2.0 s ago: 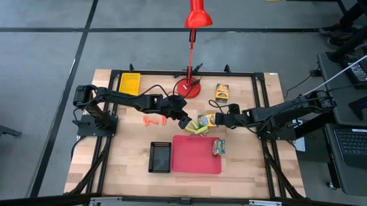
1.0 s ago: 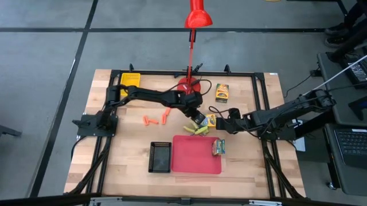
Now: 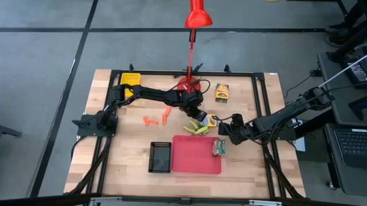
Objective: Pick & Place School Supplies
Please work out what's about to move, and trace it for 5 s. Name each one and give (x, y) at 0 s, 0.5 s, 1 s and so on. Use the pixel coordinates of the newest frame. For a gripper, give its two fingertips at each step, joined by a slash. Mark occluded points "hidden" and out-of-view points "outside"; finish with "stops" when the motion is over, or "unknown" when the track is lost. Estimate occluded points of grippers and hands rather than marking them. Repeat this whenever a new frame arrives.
yellow and green crayon box: (208, 121) (206, 117) (203, 114) (202, 114) (200, 113) (198, 113) (197, 112) (197, 112) (197, 115) (200, 124) (203, 133)
robot's left gripper: (200, 118)/(200, 118) (197, 118)/(197, 118) (193, 117)/(193, 117) (193, 118)/(193, 118) (193, 118)/(193, 118) (192, 118)/(192, 118) (192, 118)/(192, 118) (191, 118)/(191, 118) (188, 105)/(190, 107) (180, 93)/(184, 97) (181, 102)/(185, 106)
robot's right gripper: (220, 129)/(221, 129) (220, 129)/(221, 129) (219, 126)/(220, 126) (210, 117)/(212, 118) (205, 113)/(208, 113) (201, 112)/(204, 112) (199, 113)/(202, 113) (202, 112)/(202, 112) (200, 111)/(200, 111) (206, 119)/(206, 119) (207, 134)/(207, 134)

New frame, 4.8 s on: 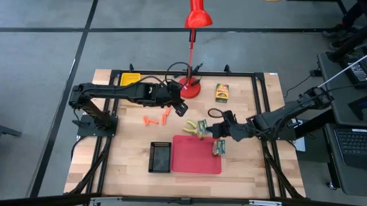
yellow and green crayon box: (202, 129) (204, 139) (207, 145) (211, 146) (213, 146) (213, 146) (196, 151) stops
robot's left gripper: (181, 97)/(184, 101) (181, 105)/(185, 109) (182, 105)/(185, 109) (182, 106)/(185, 110) (182, 106)/(185, 110) (182, 106)/(186, 110) (181, 107)/(185, 111) (172, 115)/(175, 119) (176, 115)/(179, 119) (177, 113)/(180, 117) (176, 112)/(180, 116)
robot's right gripper: (206, 128)/(206, 128) (208, 139)/(208, 139) (210, 145)/(210, 145) (214, 145)/(214, 145) (217, 144)/(217, 144) (217, 144)/(218, 144) (217, 140)/(219, 140) (212, 139)/(213, 139) (217, 119)/(218, 119) (229, 96)/(231, 95) (229, 91)/(231, 91)

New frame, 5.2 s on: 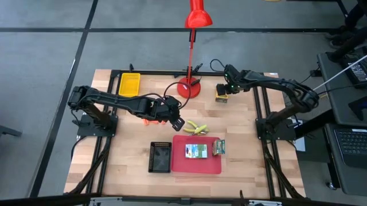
yellow and green crayon box: (222, 93) (217, 97) hidden (210, 104) (209, 104) (206, 104) (203, 104) (200, 104) stops
robot's right gripper: (227, 91)/(228, 91) (218, 102)/(219, 101) (199, 110)/(200, 110) (222, 94)/(224, 94) (220, 101)/(221, 100) (210, 113)/(211, 112) (209, 103)/(210, 103) (210, 107)/(211, 107) (208, 106)/(209, 106) stops

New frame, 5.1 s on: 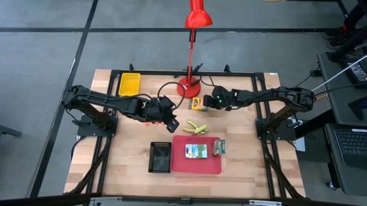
yellow and green crayon box: (198, 104) (199, 104) (199, 104) (204, 103) (208, 103) stops
robot's left gripper: (172, 112)/(176, 116) (173, 111)/(176, 115) (173, 110)/(176, 114) (173, 110)/(176, 114) (172, 109)/(176, 113) (177, 104)/(180, 107) (193, 101)/(198, 106) (201, 98)/(207, 102) (203, 97)/(209, 101) (204, 100)/(209, 103) (207, 100)/(208, 100)
robot's right gripper: (208, 104)/(209, 105) (208, 104)/(210, 104) (208, 106)/(209, 106) (213, 109)/(214, 109) (216, 109)/(217, 109) (223, 103)/(225, 103) (230, 100)/(231, 101) stops

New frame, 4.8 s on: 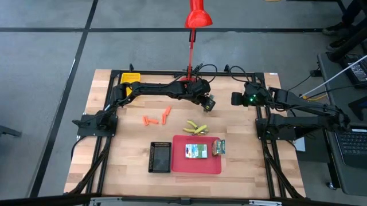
yellow and green crayon box: (209, 103) (210, 102) (210, 108) (202, 127) (197, 136) (194, 140) (186, 142) stops
robot's left gripper: (207, 101)/(209, 102) (207, 100)/(207, 100) (206, 106)/(206, 106) (193, 128)/(193, 128) (191, 135)/(191, 135) (196, 139)/(196, 140) (200, 132)/(202, 138) (187, 124)/(191, 130) (162, 107)/(167, 113) (158, 118)/(163, 121) (163, 116)/(167, 117)
robot's right gripper: (231, 99)/(233, 99) (231, 99)/(232, 99) (232, 99)/(232, 99) (230, 98)/(231, 99) (225, 103)/(226, 103) (222, 108)/(223, 108) (222, 111)/(222, 111) (220, 113)/(221, 113) (214, 116)/(215, 116) stops

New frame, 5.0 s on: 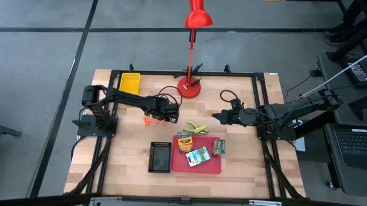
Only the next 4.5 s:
small orange eraser: (164, 119) (164, 119) hidden hidden hidden hidden hidden hidden (158, 148) (158, 148)
robot's left gripper: (163, 116)/(167, 117) (163, 116)/(168, 117) (163, 118)/(168, 119) (162, 119)/(168, 120) (163, 119)/(166, 120) (160, 124)/(160, 125) (155, 140)/(155, 141) (159, 148)/(159, 149) (158, 138)/(161, 144) (149, 122)/(155, 121)

